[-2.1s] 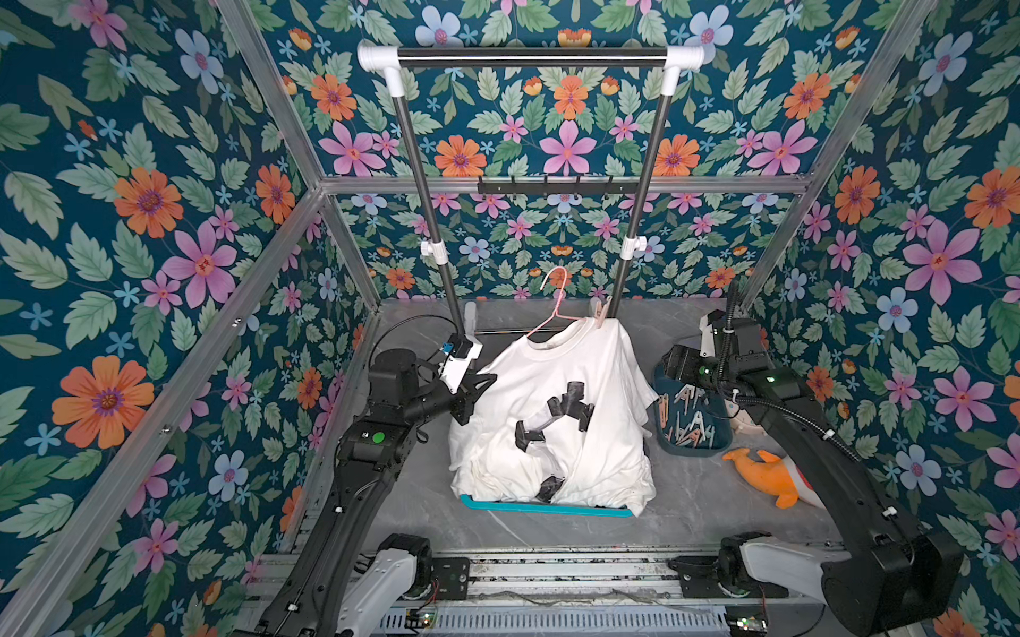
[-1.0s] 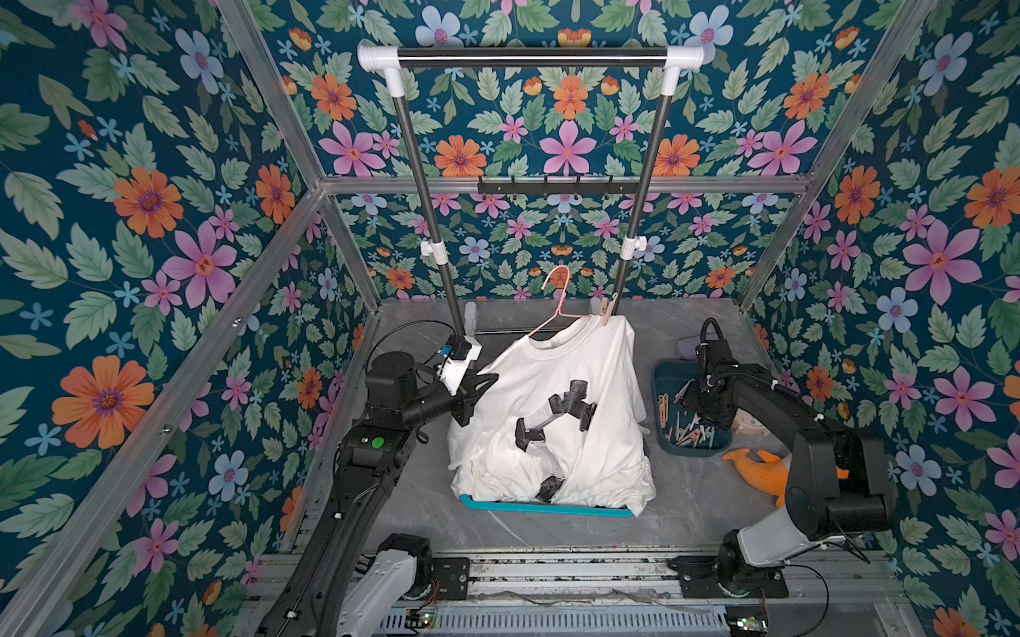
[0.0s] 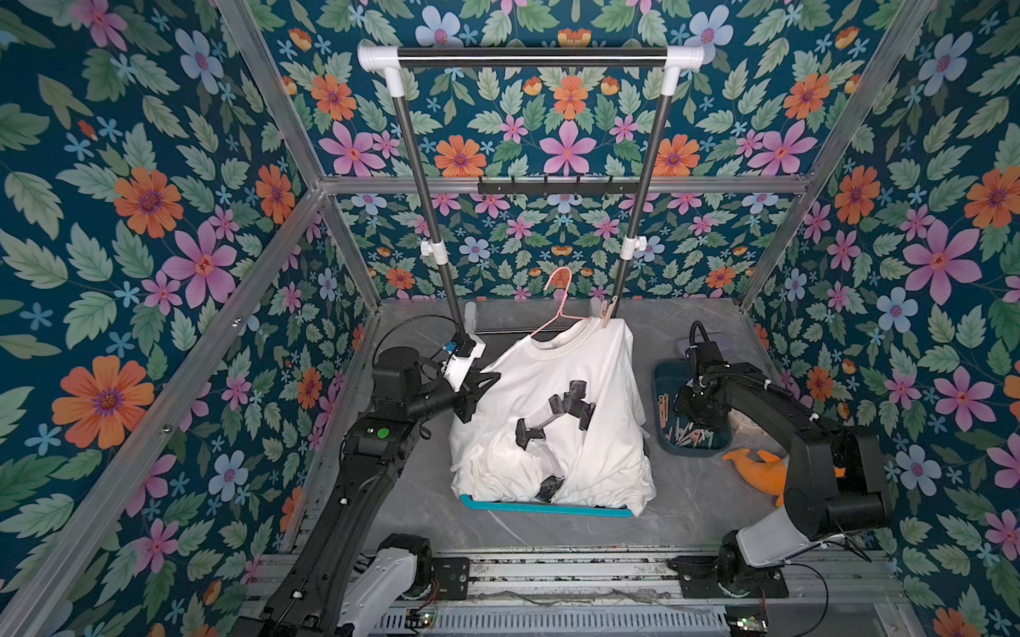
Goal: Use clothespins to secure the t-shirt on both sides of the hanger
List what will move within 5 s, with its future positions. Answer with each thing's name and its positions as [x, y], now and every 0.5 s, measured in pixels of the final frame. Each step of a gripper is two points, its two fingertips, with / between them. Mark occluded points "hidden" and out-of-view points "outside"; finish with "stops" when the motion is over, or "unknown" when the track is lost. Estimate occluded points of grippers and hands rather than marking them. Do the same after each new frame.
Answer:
robot's right gripper: [680, 415]/[705, 425] [673, 419]/[686, 423] [677, 419]/[678, 419] [673, 410]/[674, 410] [663, 405]/[682, 409] [668, 417]/[682, 422] stops

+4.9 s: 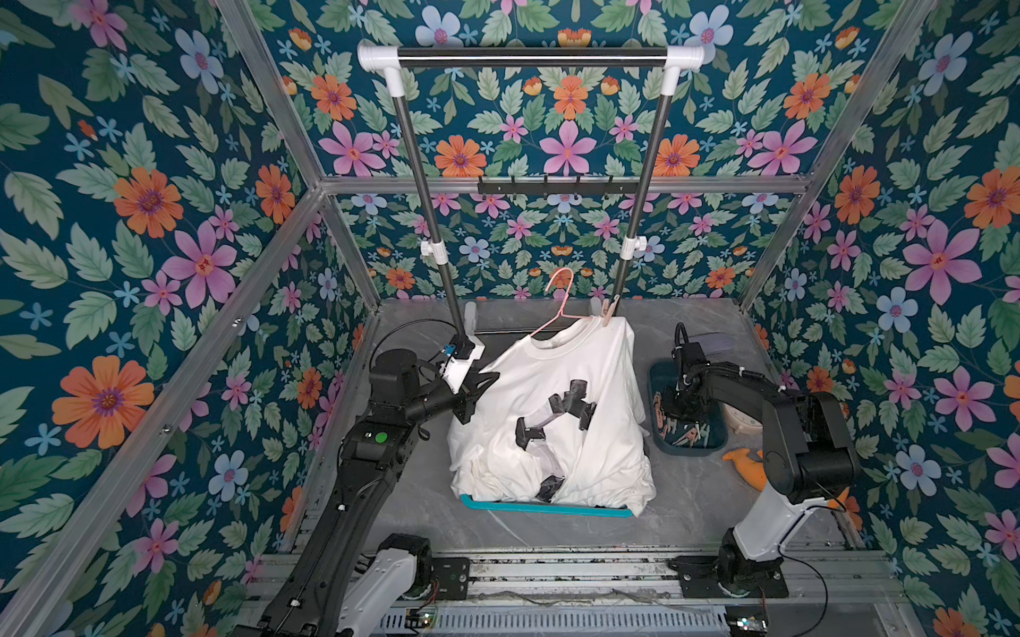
pink wire hanger: [558, 322] [558, 320] [558, 320] [561, 316] [568, 313] [580, 314] [595, 318] stops
peach clothespin: [609, 312] [609, 311] [607, 312] [613, 311] [623, 311] [640, 314] [662, 323] hidden hidden hidden hidden
grey clothespin: [674, 417] [673, 417] [673, 416] [668, 385] [629, 343] [593, 320] [562, 317] [540, 322] [533, 330] [532, 335] [534, 339]
robot's left gripper: [499, 373]/[499, 374] [498, 373]/[499, 374] [499, 373]/[500, 374] [503, 369]/[504, 370] [511, 363]/[511, 363] [521, 358]/[521, 359] [533, 357]/[534, 358] [534, 364]/[535, 365] stops
robot's right gripper: [668, 416]/[678, 419] [667, 416]/[678, 419] [673, 409]/[678, 410] [677, 368]/[682, 369] [629, 331]/[633, 330] [593, 312]/[594, 309] [561, 308]/[561, 304] [536, 319]/[536, 315] [529, 325]/[529, 320] [528, 332]/[528, 328] [529, 335]/[530, 331]

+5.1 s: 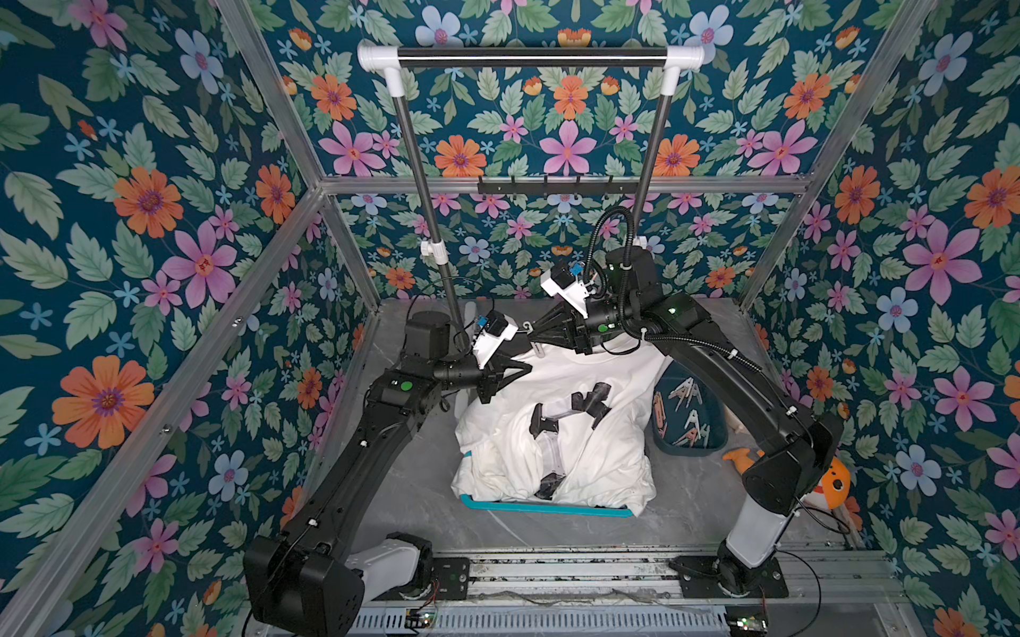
pink wire hanger: [594, 318] [593, 318] [592, 318] [591, 318] [591, 318] [589, 311] [582, 303] [580, 295] [580, 293] stops
peach clothespin: hidden hidden hidden [658, 325] [658, 324] [653, 316] [648, 310] [648, 305] [652, 304] stops
grey clothespin: [534, 339] [532, 341] [531, 341] [531, 341] [530, 340] [522, 336] [508, 332] [502, 326] stops
robot's left gripper: [532, 367]/[532, 368] [532, 366]/[532, 366] [532, 368]/[532, 368] [531, 365]/[531, 365] [531, 364]/[531, 365] [521, 357]/[522, 357] [508, 355]/[508, 356] stops
robot's right gripper: [530, 336]/[530, 331] [534, 344]/[538, 311] [575, 340]/[586, 306] [626, 335]/[644, 313] [660, 343]/[678, 331] [676, 341]/[690, 333] [675, 323]/[681, 312] [674, 314]/[671, 306] [665, 322]/[660, 312] [658, 324]/[655, 317] [655, 322]/[654, 319]

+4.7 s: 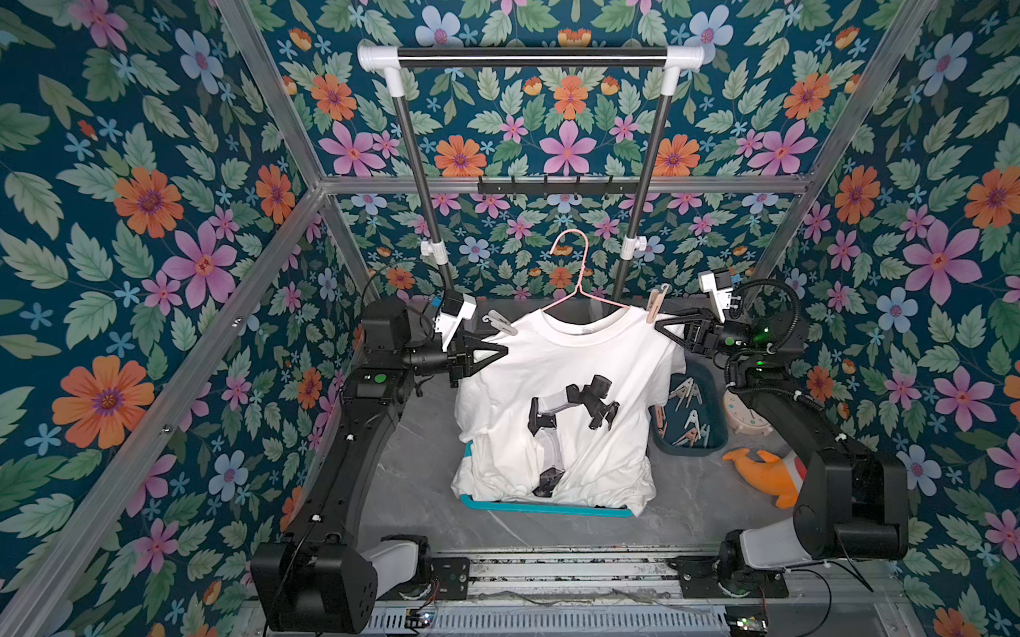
white t-shirt with black print: [566, 398] [566, 393] [566, 389] [573, 377] [595, 347] [600, 314] [612, 290] [616, 275] [616, 263] [617, 253] [617, 255]
pink wire hanger: [580, 291] [576, 282] [572, 273] [581, 260] [600, 226] [608, 185] [623, 149] [629, 134] [633, 124] stops
peach clothespin: [657, 304] [656, 298] [655, 292] [664, 282] [684, 256] [696, 222] [711, 196] [713, 182] [712, 170] stops
grey clothespin: [502, 323] [499, 313] [495, 303] [508, 284] [528, 244] [533, 204] [549, 168] [558, 150] [564, 137] [569, 126] [570, 127]
robot's left gripper: [507, 348]/[507, 349] [506, 345]/[507, 348] [488, 325]/[508, 352] [454, 308]/[488, 325] [449, 312]/[484, 326] [450, 314]/[485, 328] stops
robot's right gripper: [657, 323]/[655, 318] [655, 322]/[654, 322] [657, 313]/[657, 313] [663, 307]/[663, 307] [684, 281]/[685, 281] [699, 244]/[700, 244] [707, 225]/[709, 224] [720, 203]/[721, 202] [713, 177]/[714, 177] [707, 199]/[708, 199] [707, 209]/[709, 208]

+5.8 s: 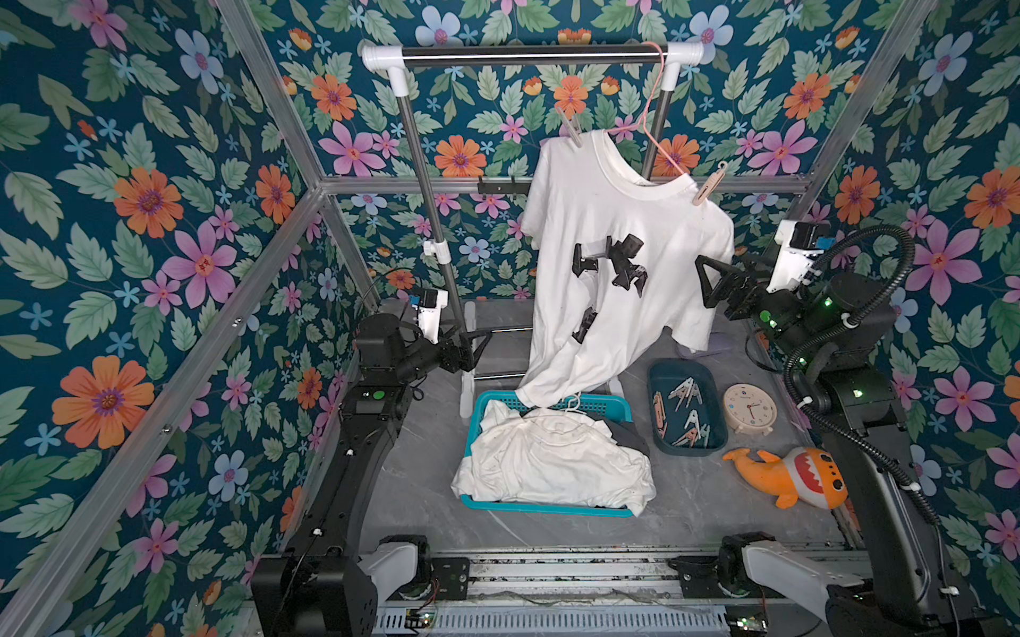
robot's left gripper: [462, 322]/[491, 333] [471, 327]/[498, 336] [477, 345]/[499, 350] [481, 366]/[501, 370] [483, 368]/[504, 373] [502, 371]/[521, 381] stops
robot's right gripper: [700, 258]/[744, 256] [666, 338]/[703, 335] [600, 369]/[630, 362] [570, 342]/[595, 340] [568, 331]/[592, 325] [582, 389]/[597, 381] [590, 434]/[600, 430] [584, 429]/[593, 426] [582, 437]/[591, 433] stops

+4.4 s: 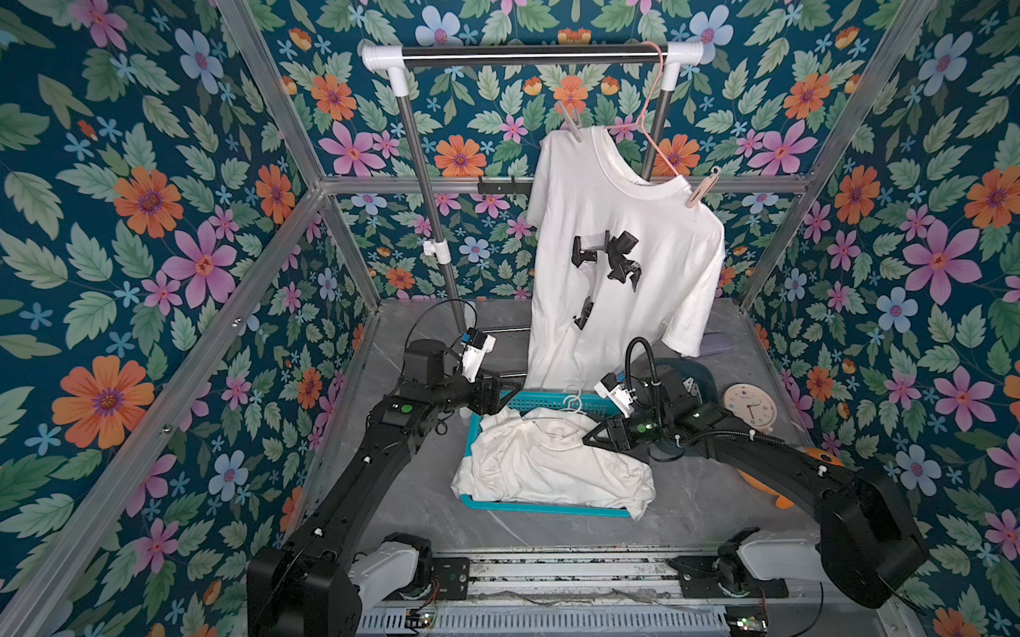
plain white t-shirt: [553, 460] [553, 460] [553, 460] [553, 457] [553, 451] [553, 448] [554, 448] [556, 446] stops
white wire hanger: [563, 422] [563, 422] [563, 421] [564, 416] [569, 402] [573, 390] [574, 386] [573, 379] [572, 374] stops
robot's left gripper: [501, 376]/[521, 386] [501, 377]/[521, 387] [502, 376]/[521, 387] [509, 377]/[526, 389] [506, 360]/[526, 374] [511, 355]/[528, 369] [516, 375]/[529, 389] [525, 383]/[530, 391] stops
robot's right gripper: [583, 441]/[590, 438] [583, 443]/[590, 440] [579, 450]/[585, 447] [586, 434]/[587, 434] [599, 423]/[600, 422] [605, 406]/[606, 405] [605, 399]/[606, 397] [602, 388]/[603, 386] [602, 380]/[604, 378] [606, 379]/[607, 377] [600, 377]/[607, 369]

